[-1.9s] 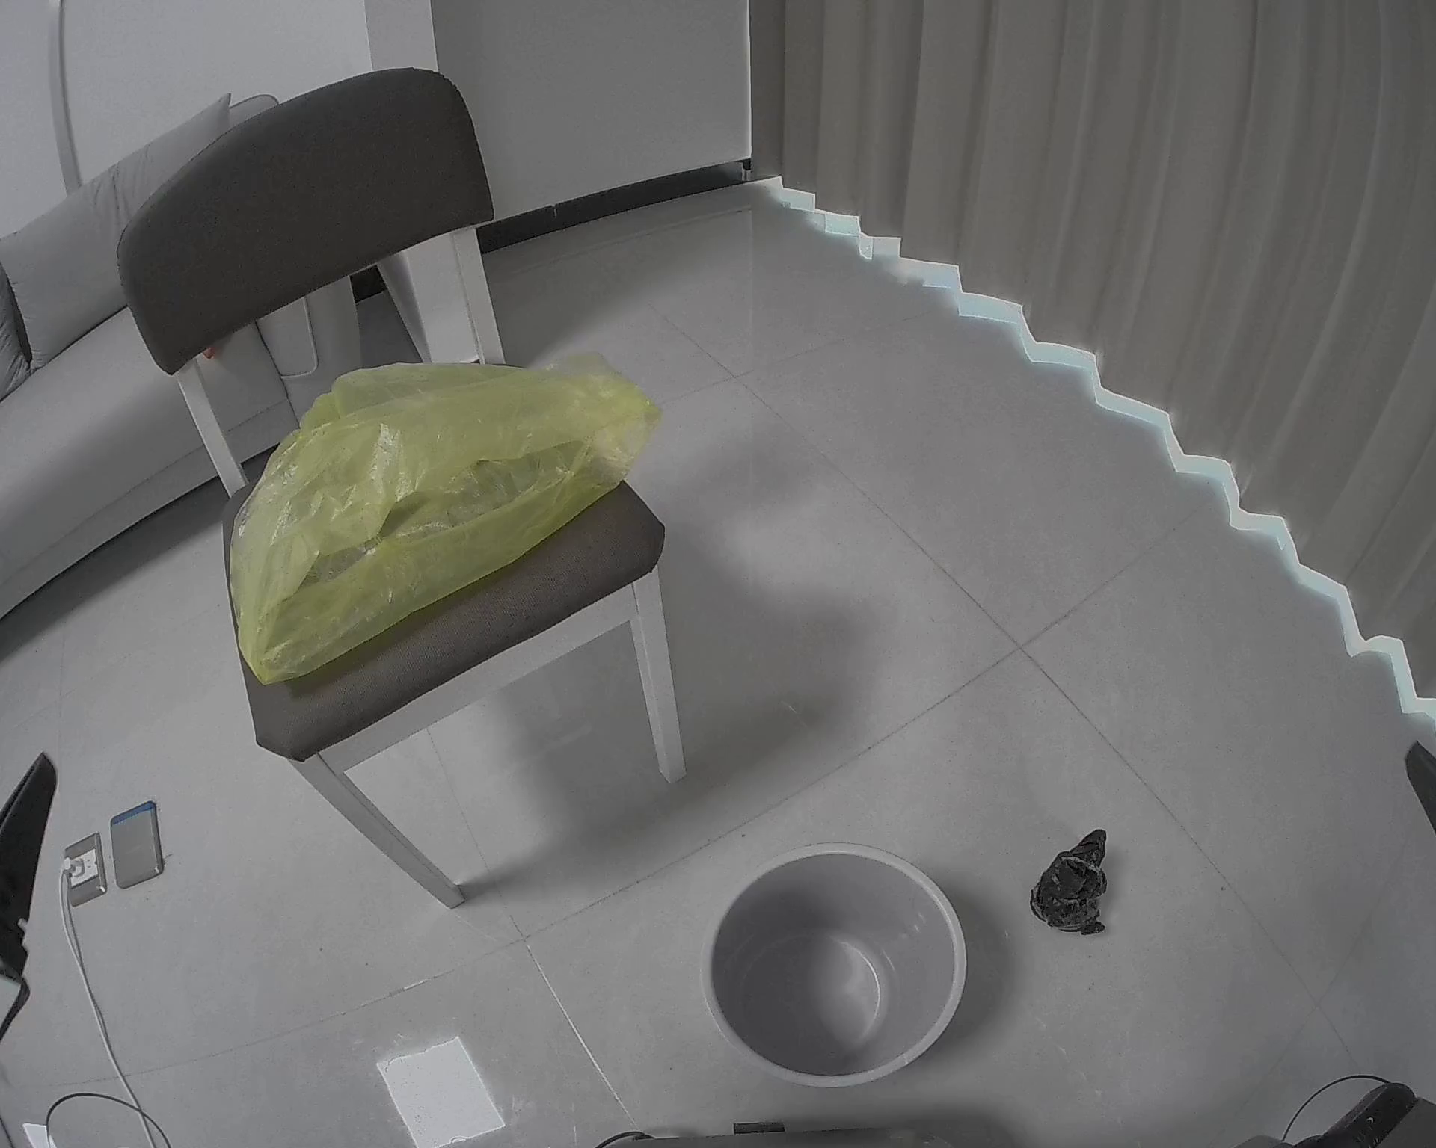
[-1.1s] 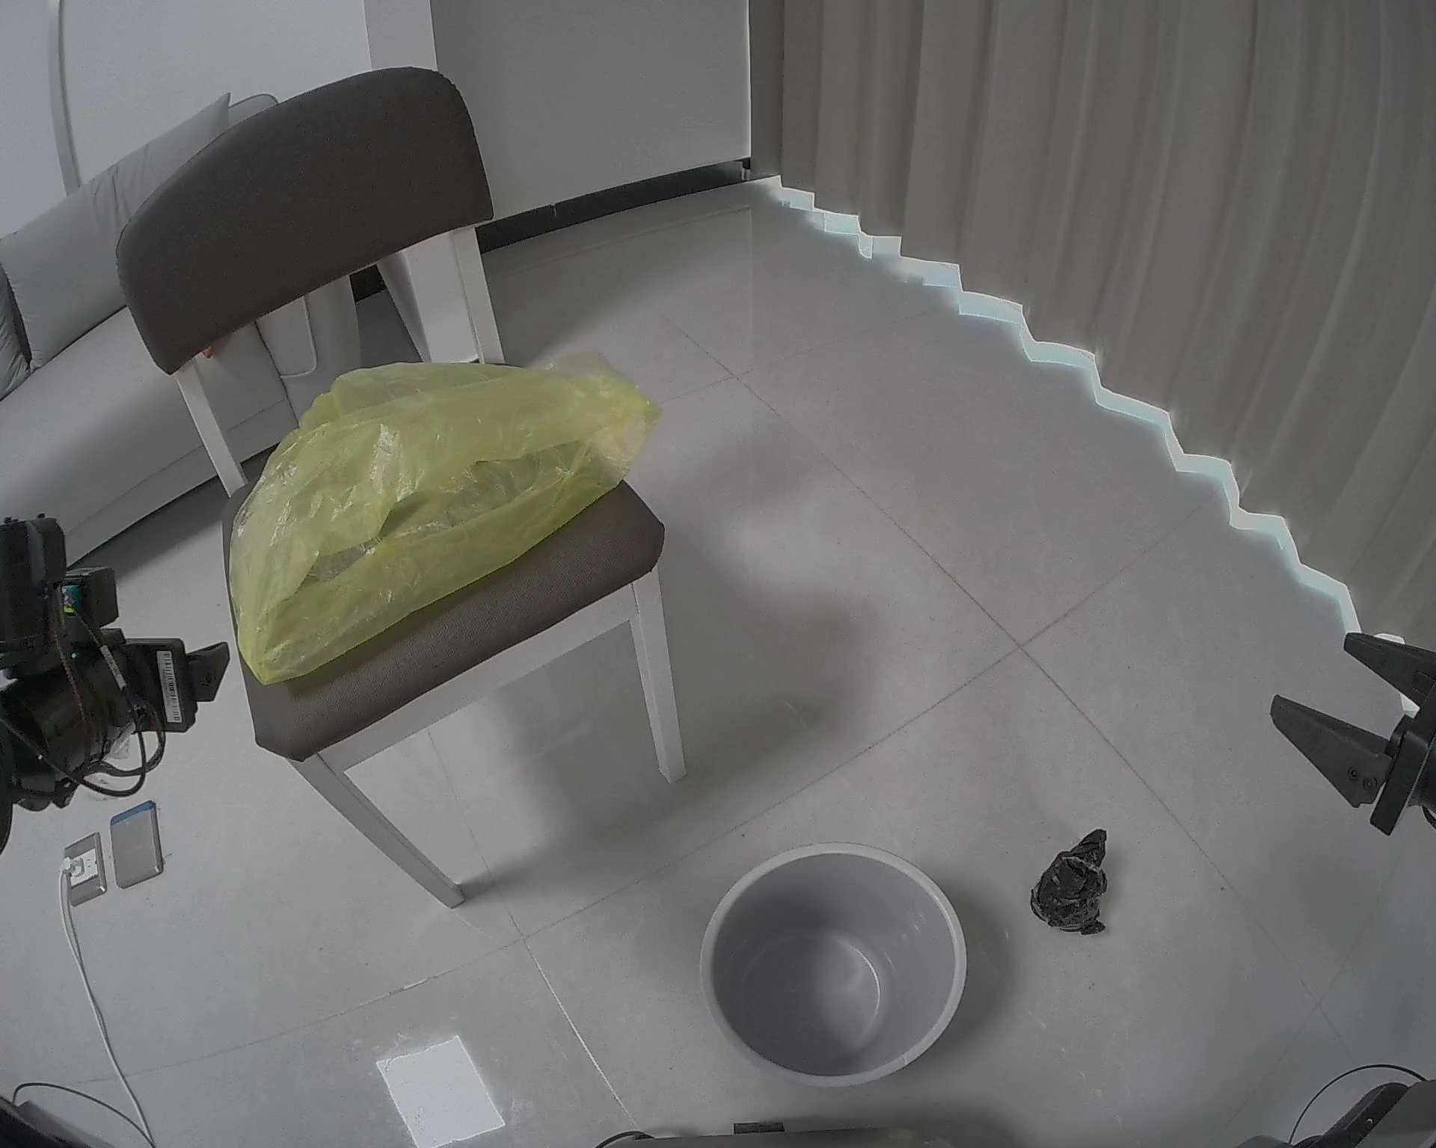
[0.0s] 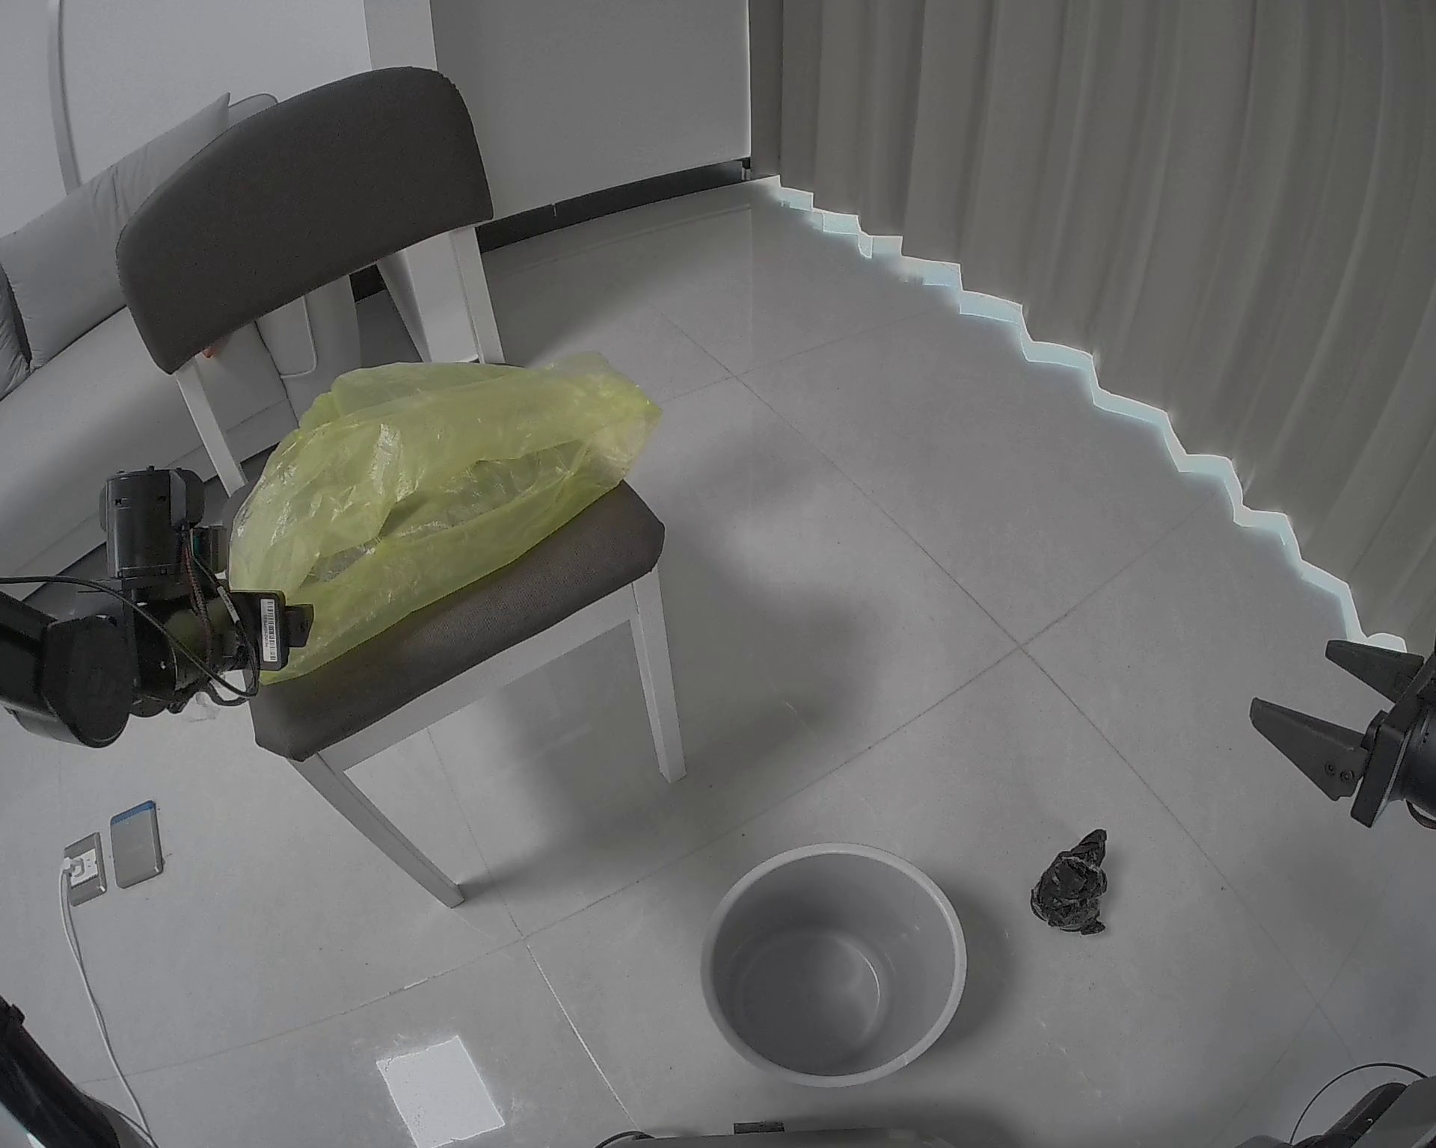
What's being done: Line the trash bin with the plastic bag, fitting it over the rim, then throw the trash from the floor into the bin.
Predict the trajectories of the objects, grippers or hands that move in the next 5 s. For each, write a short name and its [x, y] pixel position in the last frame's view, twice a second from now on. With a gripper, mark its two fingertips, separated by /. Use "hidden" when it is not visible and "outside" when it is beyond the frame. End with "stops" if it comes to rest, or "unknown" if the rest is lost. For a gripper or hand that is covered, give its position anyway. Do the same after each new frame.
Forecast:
yellow plastic bag: [420, 498] [420, 481] [414, 456] [461, 558] [638, 628] [745, 607] [770, 635] [791, 603] [813, 576] [821, 563] [796, 630]
robot's left gripper: [208, 616]/[308, 620] [243, 624]/[248, 624] [273, 469]/[279, 472] [452, 330]/[457, 337] [492, 470]/[496, 481] [639, 509]/[645, 524] [691, 365]/[699, 376] [710, 347]/[718, 358] [782, 266]/[792, 275] [810, 210]/[821, 218] [666, 376]/[678, 379]
robot's right gripper: [1259, 701]/[1330, 649] [1258, 708]/[1331, 656] [1266, 676]/[1333, 628] [1269, 561]/[1316, 513] [1192, 482]/[1249, 455] [1063, 506]/[1129, 480] [1066, 635]/[1131, 591] [1104, 759]/[1162, 692] [1078, 785]/[1132, 720] [1096, 766]/[1098, 764] [1094, 730]/[1097, 728]

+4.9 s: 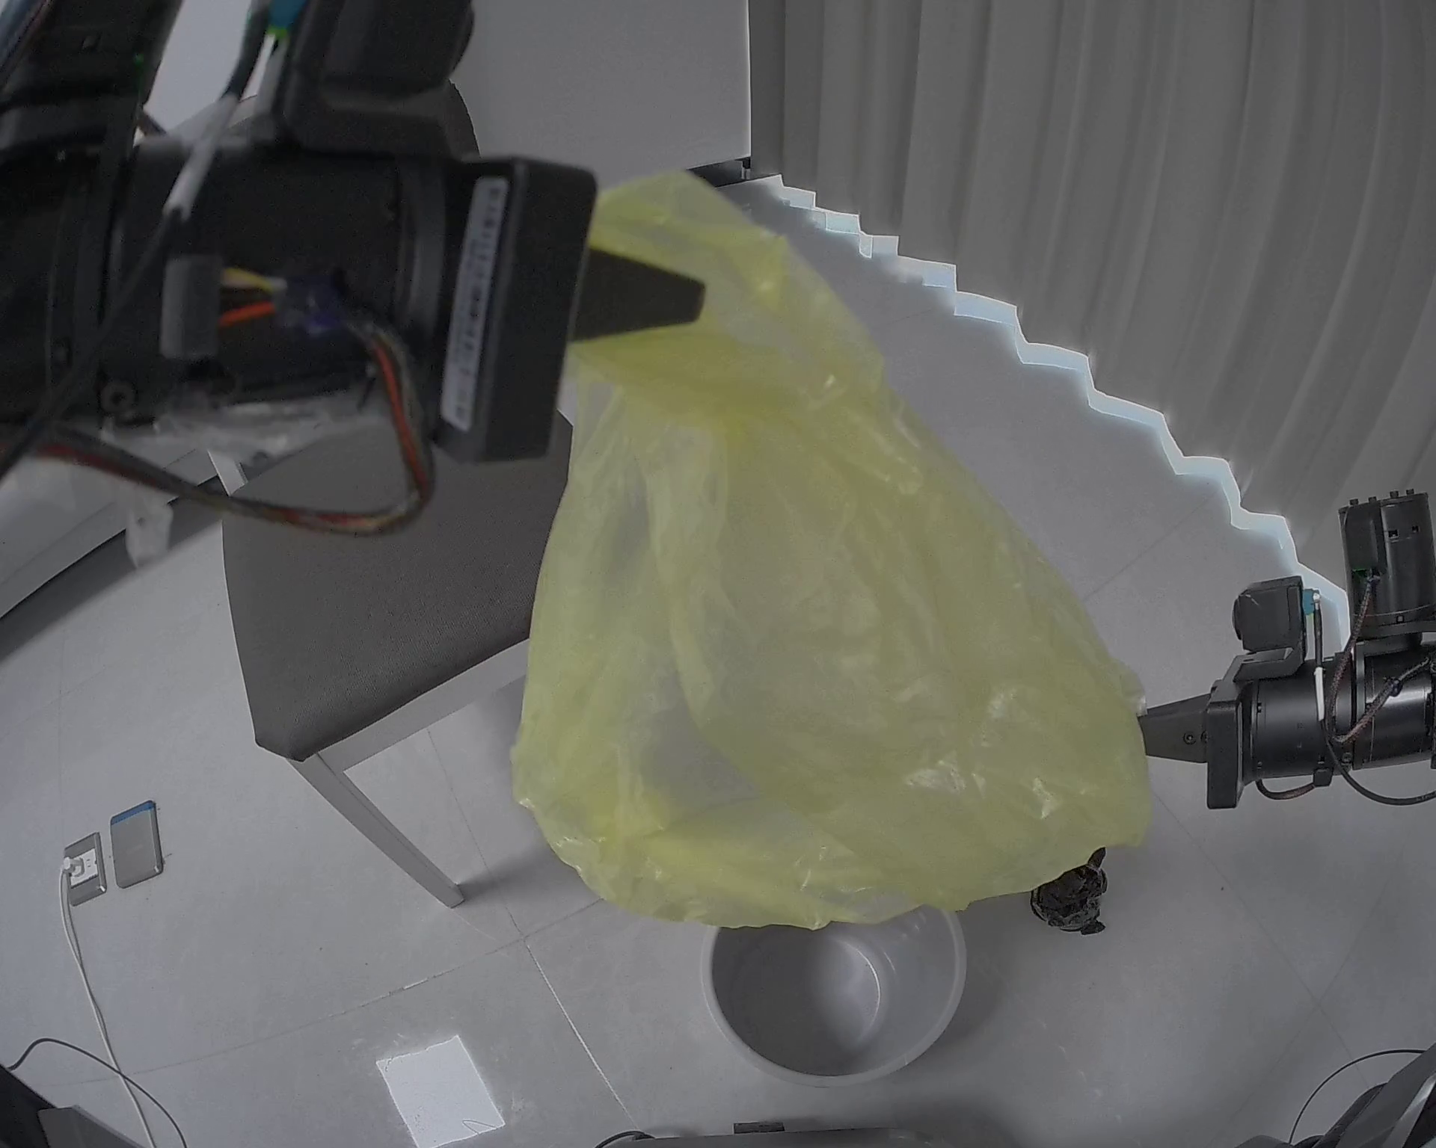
yellow plastic bag: [794, 610] [808, 762] [830, 863] [857, 904] [835, 868] [835, 848] [834, 837] [833, 864] [831, 891] [828, 913] [828, 921]
crumpled black trash: [1073, 888] [1073, 888] [1073, 888] [1073, 888] [1066, 859] [1062, 845] stops
robot's left gripper: [683, 315]/[695, 319] [603, 706]/[612, 709] [638, 827]/[645, 828] [709, 894]/[715, 896] [674, 837]/[680, 838] [678, 809]/[684, 810] [688, 818]/[693, 819] [688, 878]/[693, 879] [667, 937]/[671, 938] [652, 954]/[657, 955] [665, 960]/[669, 961]
robot's right gripper: [1096, 733]/[1098, 731] [1078, 772]/[1081, 770] [1052, 839]/[1056, 836] [1050, 853]/[1054, 851] [1029, 827]/[1033, 825] [1021, 813]/[1024, 811] [1010, 792]/[1014, 791] [992, 819]/[995, 817] [1009, 873]/[1012, 871] [1037, 877]/[1041, 875] [1015, 887]/[1019, 885]

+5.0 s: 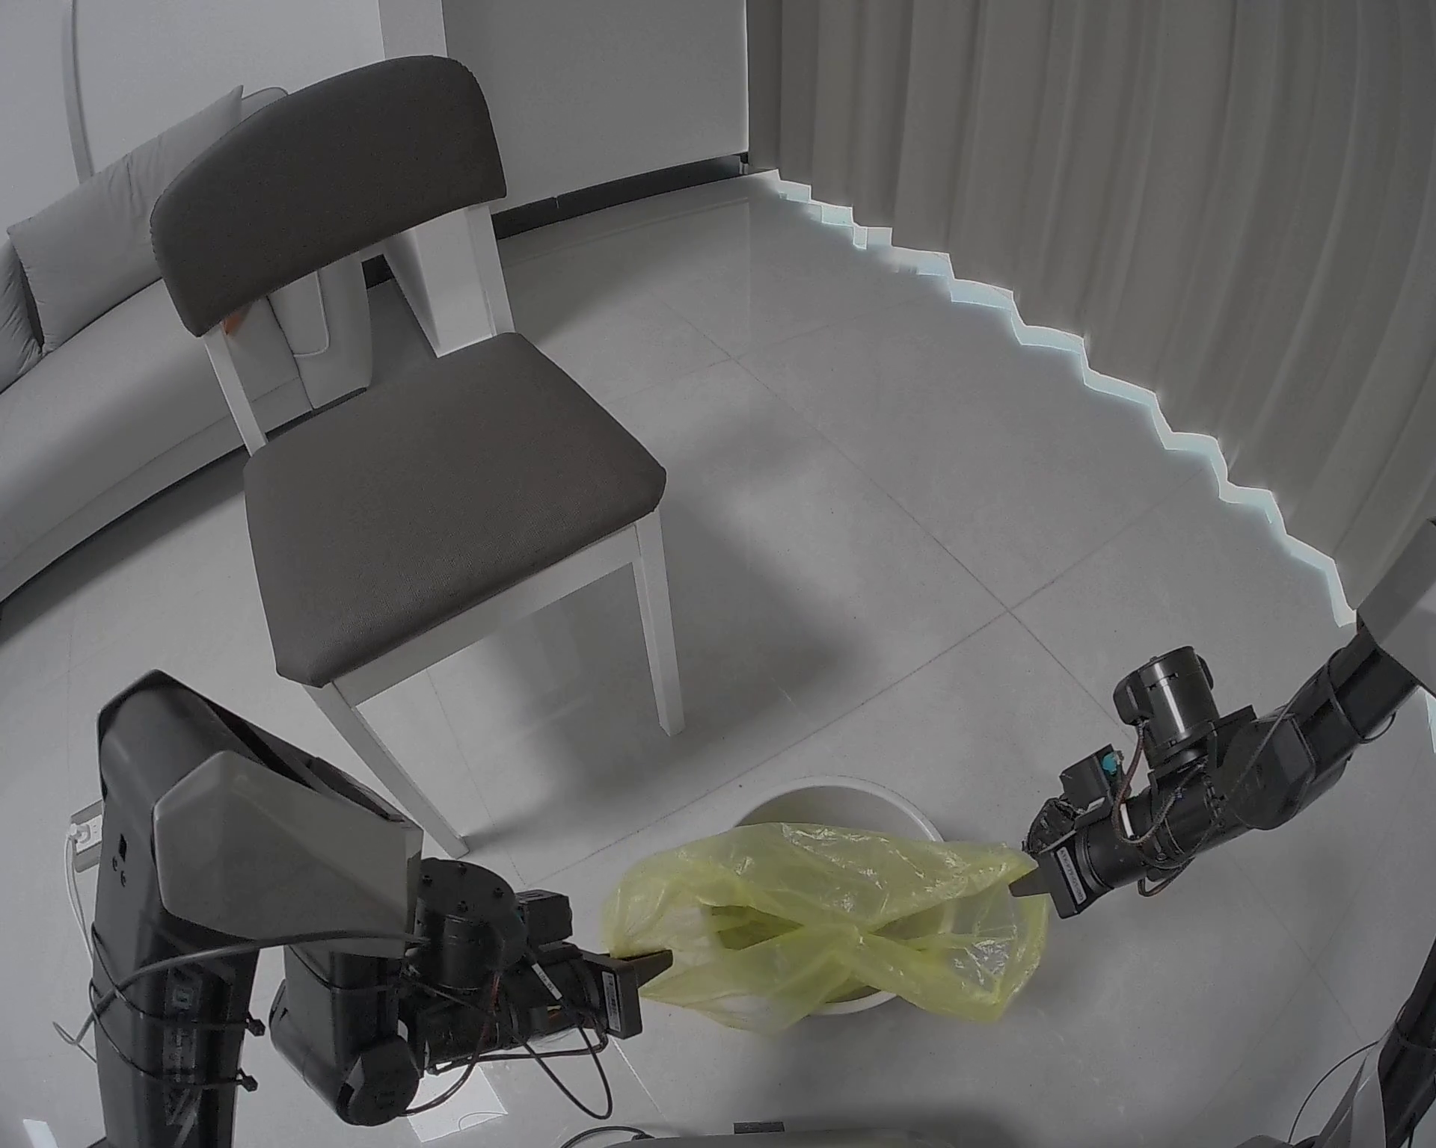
yellow plastic bag: [828, 921] [826, 888] [832, 910] [839, 933] [836, 932] [832, 920] [835, 916] [833, 912] [831, 910] [830, 899] [832, 878]
robot's left gripper: [665, 960]/[669, 961] [673, 901]/[677, 902] [643, 964]/[648, 966] [667, 1010]/[673, 1012] [679, 949]/[684, 950] [672, 971]/[677, 972] [680, 946]/[686, 947] [640, 933]/[730, 955] [641, 928]/[731, 950] [624, 920]/[717, 938] [619, 860]/[712, 873]
robot's right gripper: [1015, 887]/[1019, 885] [996, 833]/[999, 832] [1055, 885]/[1059, 883] [1068, 928]/[1071, 926] [1018, 867]/[1021, 865] [1003, 923]/[1062, 884] [969, 865]/[1035, 807] [889, 841]/[953, 782] [872, 860]/[920, 812] [911, 819]/[914, 816] [914, 748]/[917, 745]

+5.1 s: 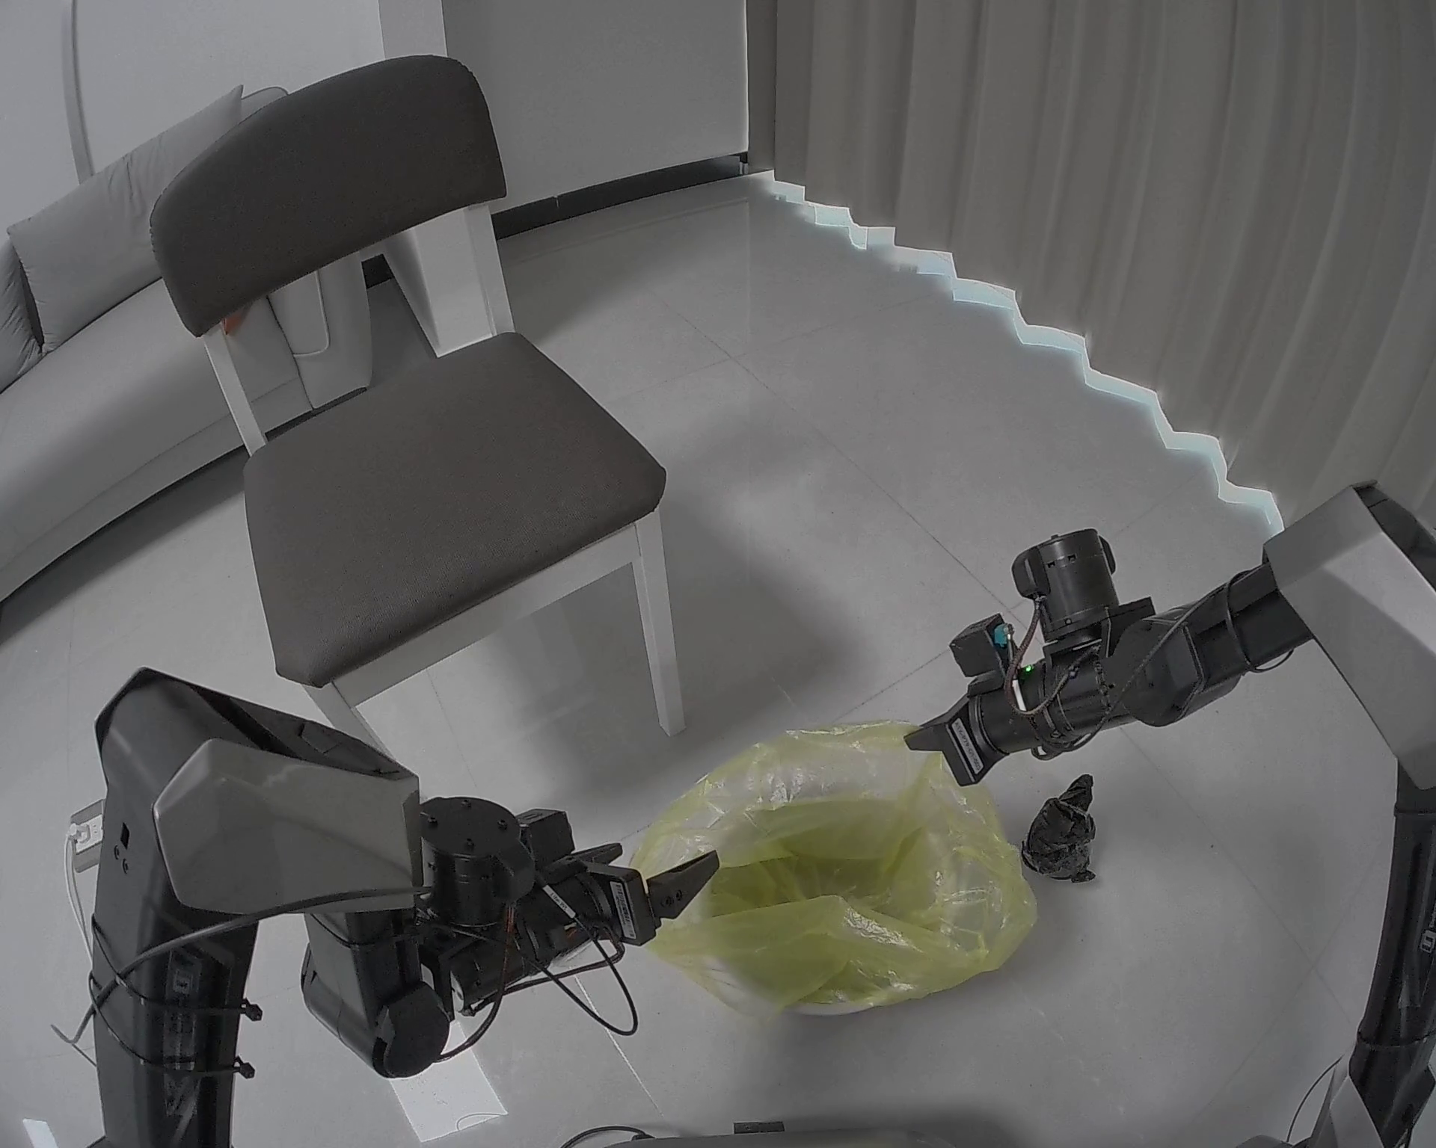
yellow plastic bag: [832, 874] [832, 877] [832, 875] [831, 874] [830, 874] [823, 877] [814, 880] [807, 884] stops
robot's left gripper: [622, 852]/[714, 864] [621, 850]/[709, 859] [617, 852]/[704, 861] [597, 859]/[685, 867] [601, 854]/[692, 864] [602, 856]/[693, 867] [604, 857]/[696, 868] [608, 858]/[700, 869] [609, 857]/[702, 870] [606, 867]/[698, 880] [584, 871]/[674, 898]
robot's right gripper: [909, 740]/[913, 737] [879, 752]/[892, 741] [876, 763]/[941, 715] [827, 905]/[886, 836] [823, 930]/[878, 866] [867, 938]/[869, 935] [864, 1002]/[866, 998] [851, 995]/[853, 991] [832, 1038]/[834, 1034] [829, 1083]/[874, 988] [879, 929]/[942, 852]

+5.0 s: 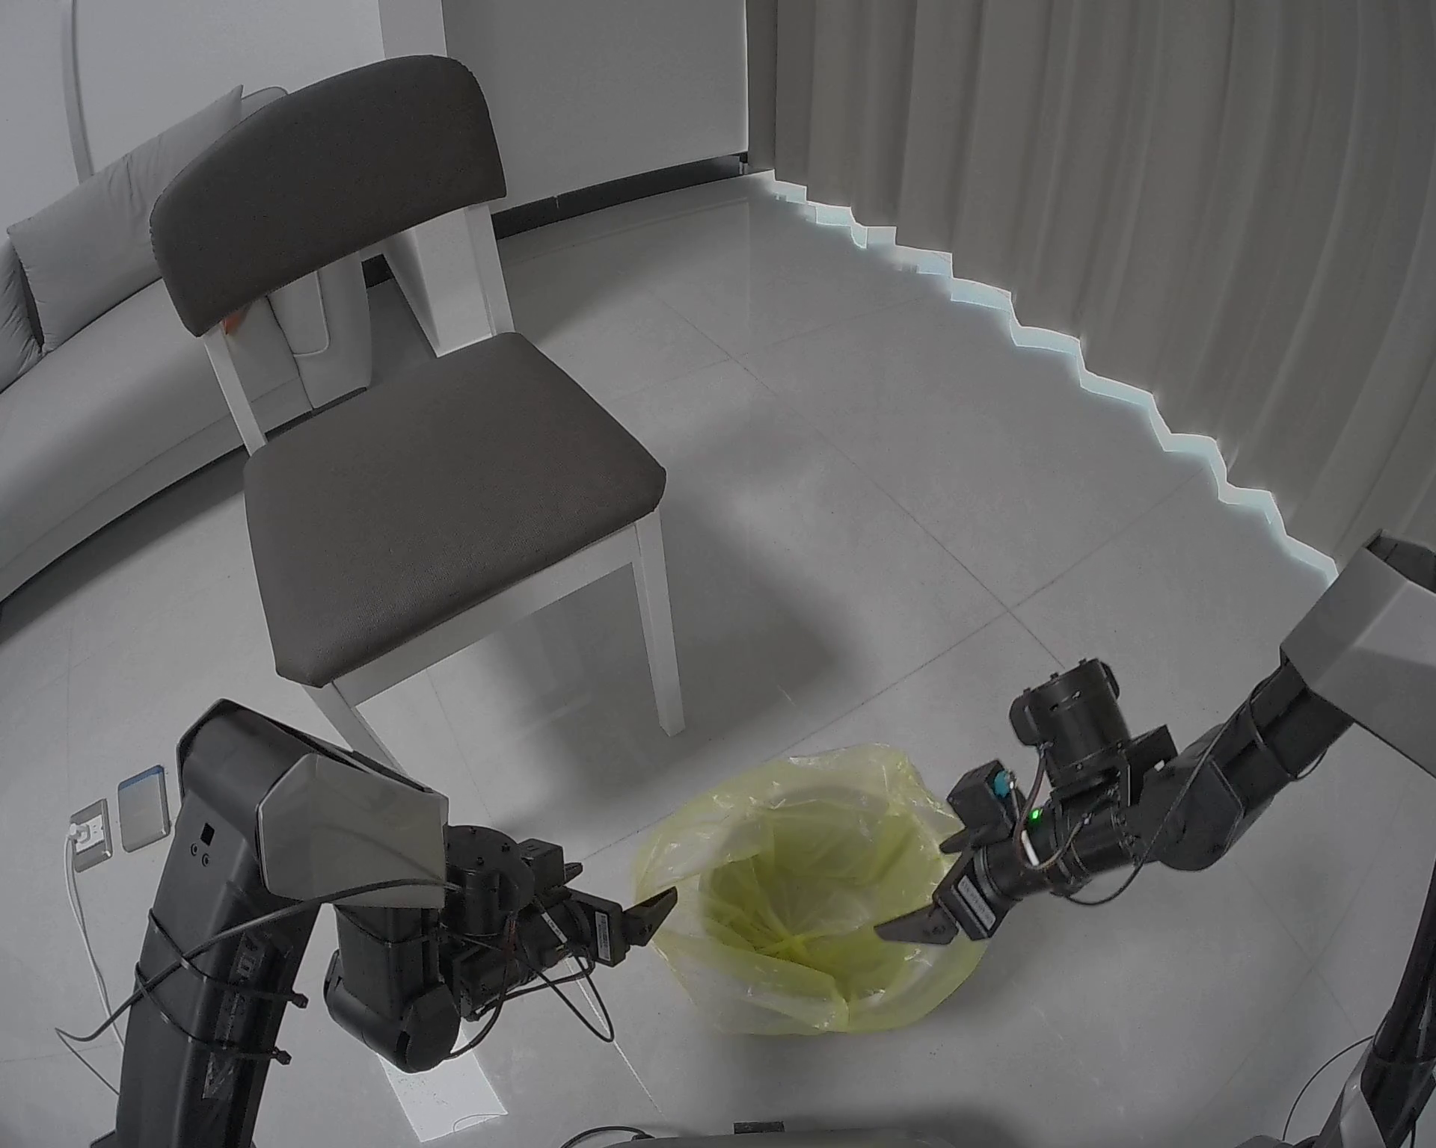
robot's left gripper: [584, 871]/[674, 898] [590, 870]/[677, 901] [588, 840]/[676, 869] [586, 843]/[671, 869] [600, 831]/[687, 859] [571, 860]/[661, 893] [587, 870]/[673, 906] [607, 867]/[691, 905] [604, 856]/[689, 899] [608, 874]/[693, 919] [587, 875]/[673, 920]
robot's right gripper: [879, 929]/[942, 852] [928, 842]/[991, 786] [945, 837]/[1006, 789] [949, 835]/[1008, 791] [974, 842]/[1031, 796] [955, 860]/[1013, 795] [865, 895]/[921, 811] [832, 922]/[885, 839] [824, 978]/[868, 891] [806, 1042]/[841, 948] [853, 997]/[895, 902]

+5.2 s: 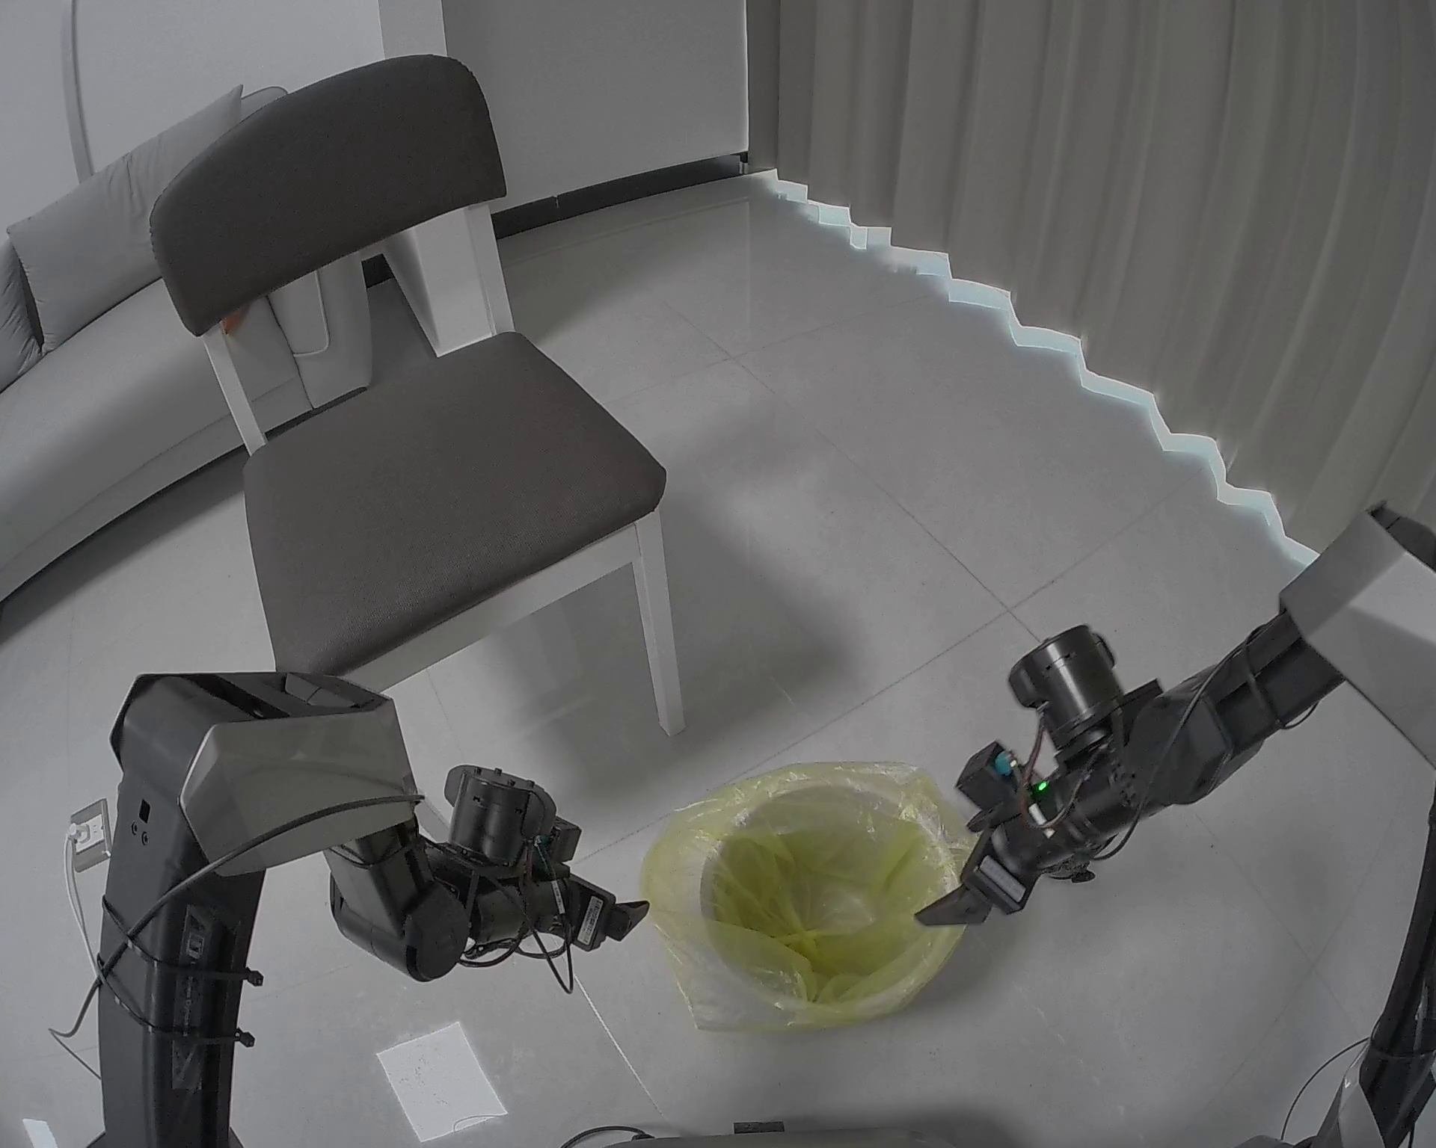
yellow plastic bag: [812, 897] [820, 895] [821, 895] [817, 897] [816, 884] [814, 870] [814, 863] [811, 828] [808, 794] stops
crumpled black trash: [1059, 834] [1059, 834] [1059, 834] [1059, 834] [1055, 862] [1046, 886] [1045, 880] [1039, 851] [1034, 823] stops
robot's left gripper: [560, 865]/[645, 910] [594, 846]/[675, 892] [587, 853]/[668, 901] [549, 806]/[640, 848] [550, 772]/[645, 806] [549, 782]/[644, 815] [549, 778]/[644, 813] [548, 787]/[642, 824] [557, 777]/[651, 813] [558, 789]/[650, 825] [562, 792]/[655, 829]
robot's right gripper: [918, 917]/[969, 832] [1015, 793]/[1073, 732] [1036, 783]/[1093, 736] [1029, 761]/[1085, 722] [1037, 867]/[1090, 835] [1039, 829]/[1092, 798] [1051, 726]/[1107, 691] [1060, 736]/[1116, 701] [1050, 809]/[1104, 777] [1036, 823]/[1089, 792] [1023, 812]/[1077, 779]

